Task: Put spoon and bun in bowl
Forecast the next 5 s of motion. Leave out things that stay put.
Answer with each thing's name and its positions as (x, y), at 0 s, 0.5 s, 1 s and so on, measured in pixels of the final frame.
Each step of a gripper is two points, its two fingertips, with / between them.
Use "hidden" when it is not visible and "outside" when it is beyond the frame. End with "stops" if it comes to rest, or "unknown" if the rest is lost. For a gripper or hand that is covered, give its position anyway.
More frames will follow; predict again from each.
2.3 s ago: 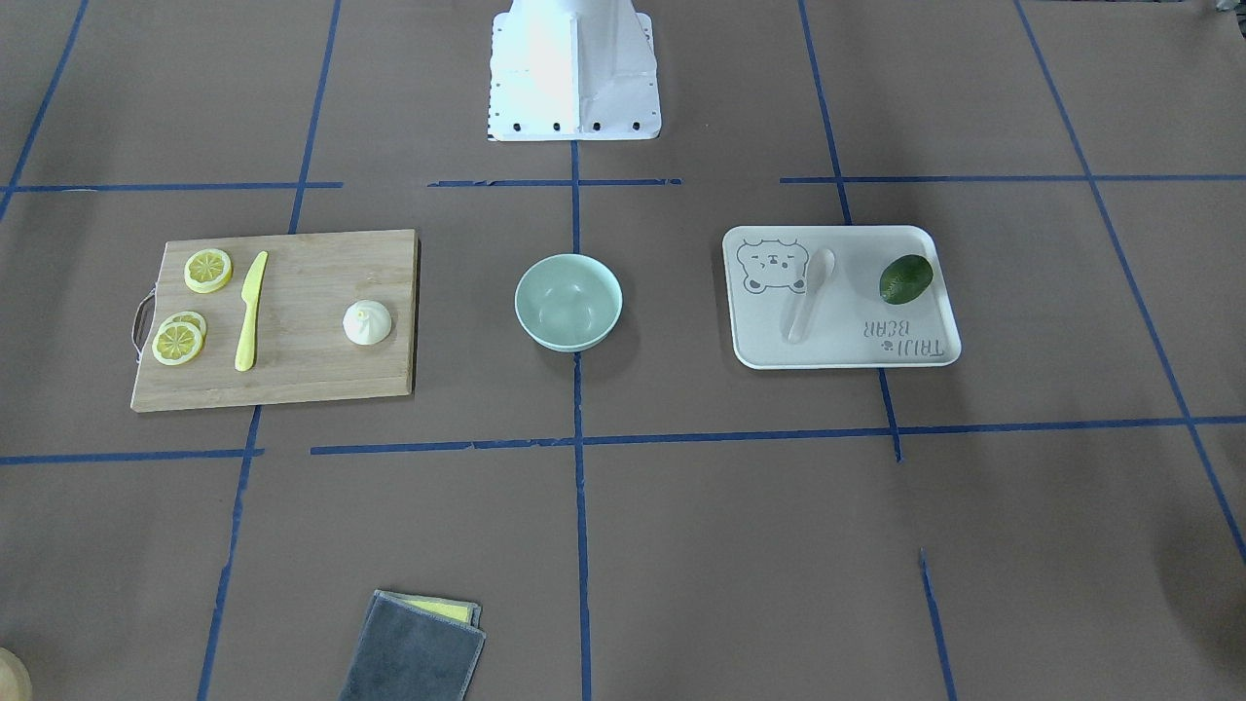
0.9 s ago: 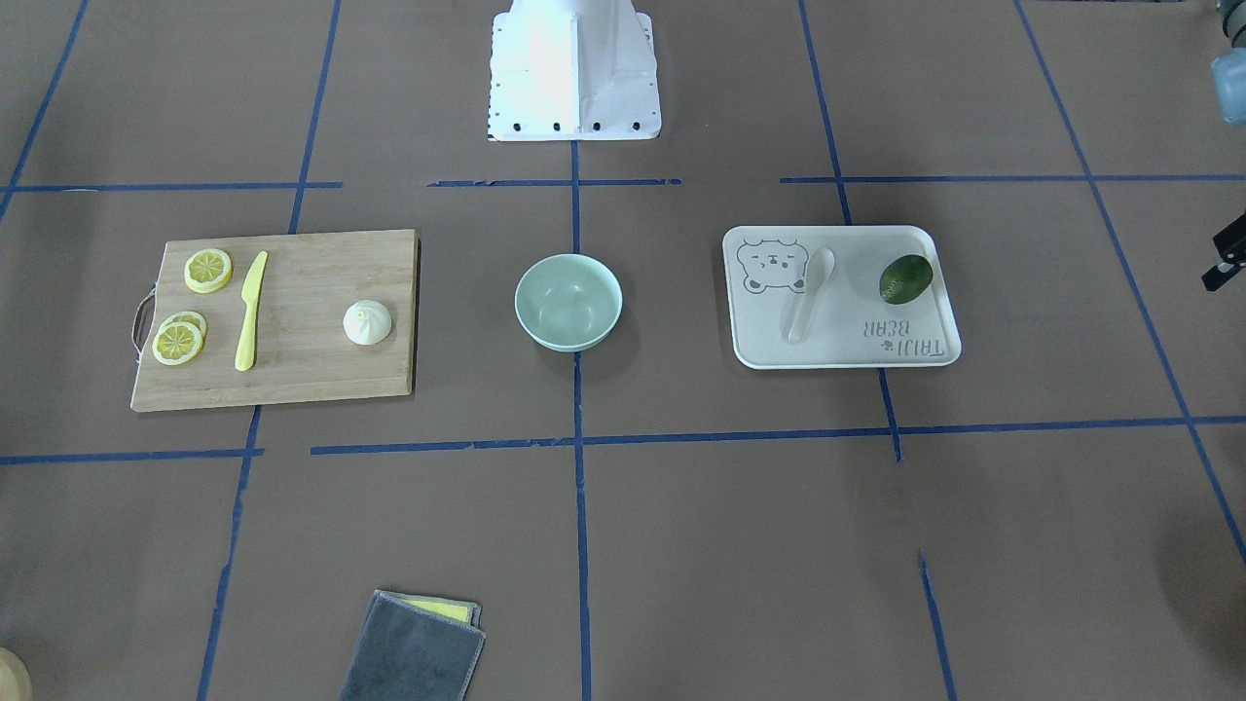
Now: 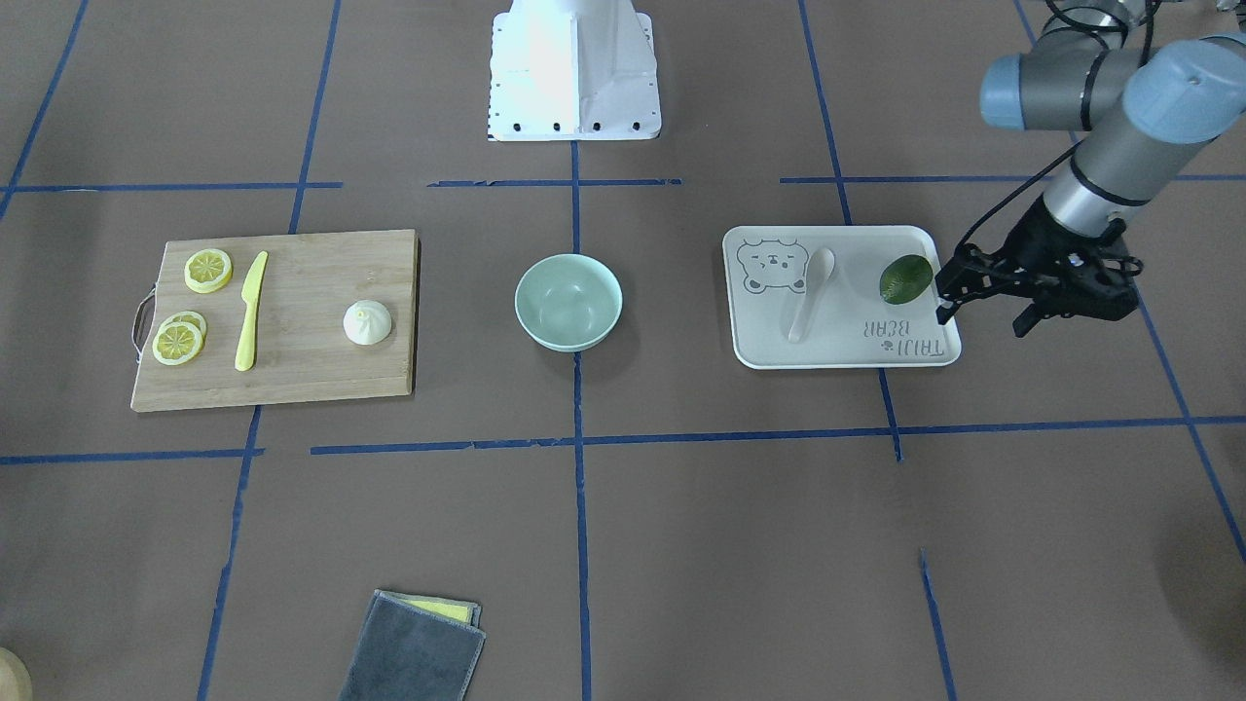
white spoon: (812, 290) (812, 290) (812, 290) (812, 290) (812, 290) (811, 290) (809, 290) (802, 293) (788, 299) (780, 302) (779, 301)
robot's left gripper: (1019, 332)/(948, 320) (927, 319)/(857, 312) (851, 297)/(787, 294) (838, 304)/(776, 302) (831, 305)/(776, 303) (812, 307)/(791, 306) (803, 304)/(799, 304) (806, 304)/(801, 304) (781, 311)/(776, 311) stops
robot's right gripper: outside outside outside outside (1, 281)/outside (29, 282)/outside (57, 288)/outside (165, 305)/(92, 308) (310, 307)/(242, 310) (392, 296)/(325, 301) (402, 309)/(334, 310)

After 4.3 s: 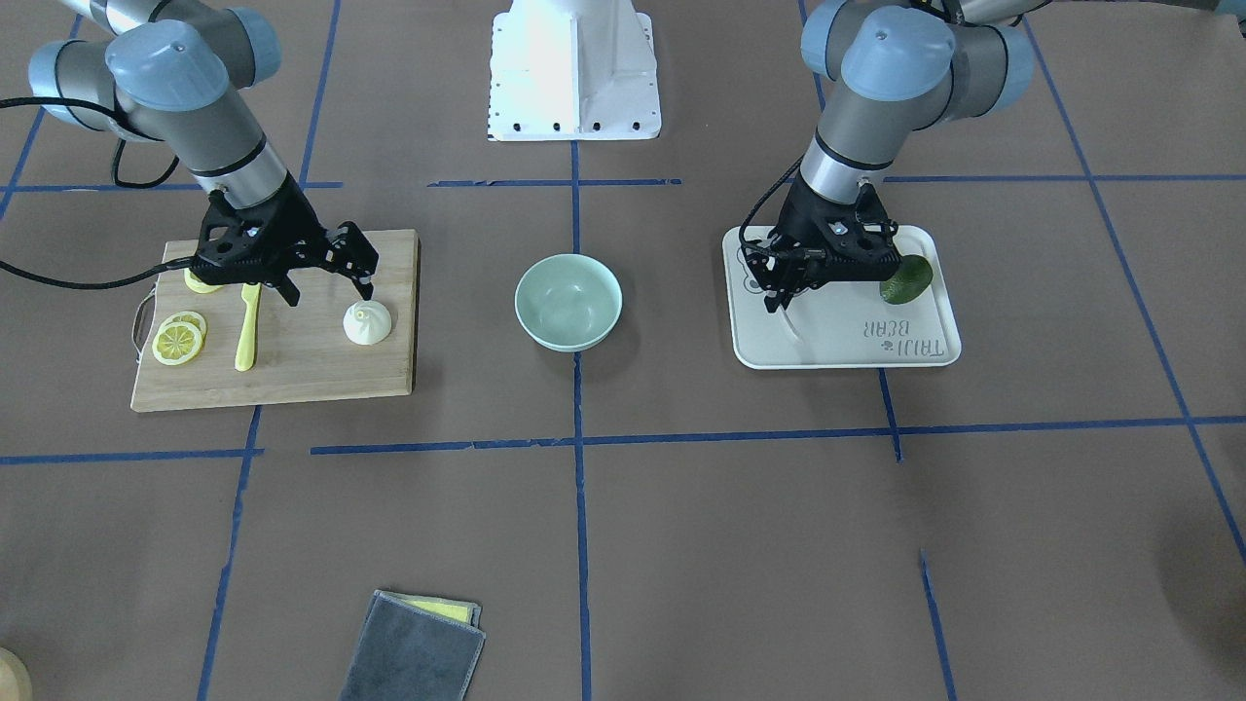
white spoon: (781, 302) (779, 301) (778, 300) (767, 300) (700, 304) (633, 307) (606, 313) (587, 319) stops
white bun: (366, 321) (366, 321) (366, 321) (366, 321) (364, 321) (362, 321) (367, 320) (373, 320) (445, 309) (527, 298) (542, 301)
robot's left gripper: (776, 310)/(771, 310) (775, 310)/(770, 310) (777, 313)/(772, 313) (769, 314)/(764, 315) (702, 321)/(697, 322) (636, 329)/(631, 330) (600, 321)/(596, 322) (611, 313)/(574, 316) (700, 312)/(632, 312) (857, 333)/(779, 328) (1004, 357)/(918, 350)
robot's right gripper: (369, 299)/(301, 304) (402, 301)/(334, 304) (401, 320)/(335, 320) (386, 329)/(353, 329) (374, 328)/(363, 328) (371, 324)/(360, 324) (371, 322)/(363, 323) (379, 322)/(370, 322) (431, 314)/(423, 314) (534, 299)/(527, 299) (591, 288)/(556, 289)

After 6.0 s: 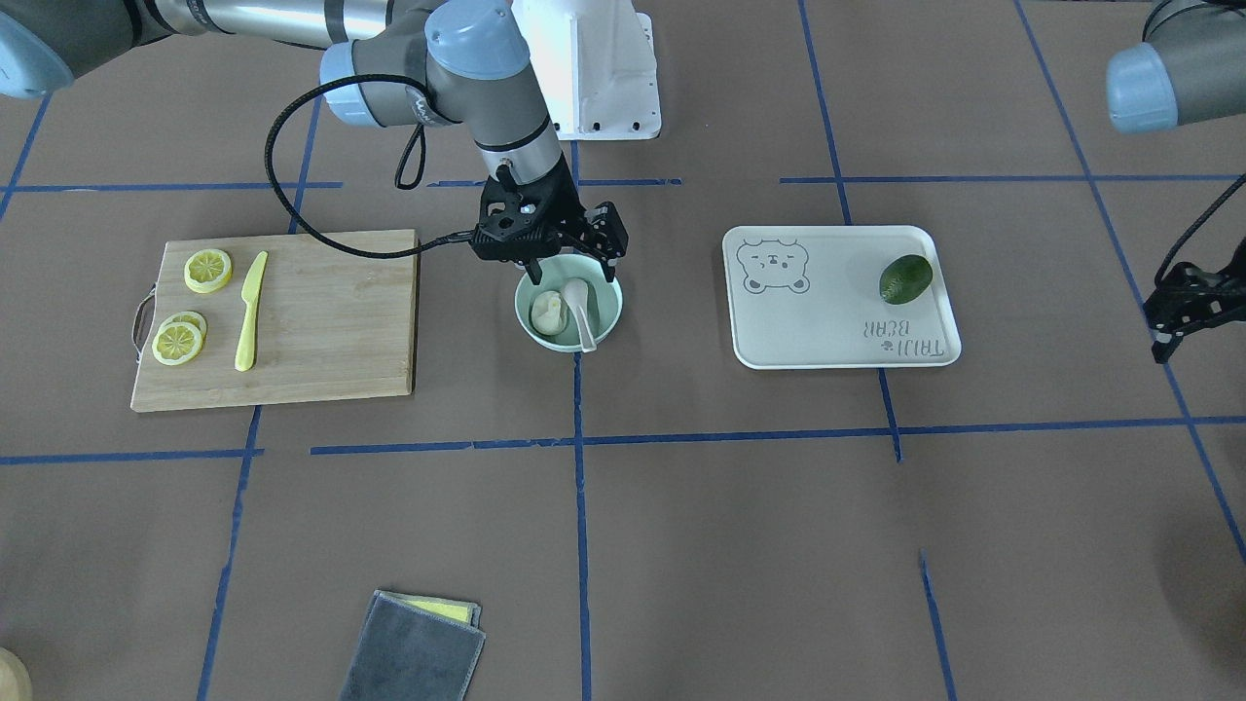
robot's left gripper: outside/(1160, 358) outside outside outside stops
robot's right gripper: (612, 282)/(544, 284) (559, 285)/(486, 285) (364, 315)/(279, 321) (104, 328)/(11, 341) outside outside outside outside outside stops

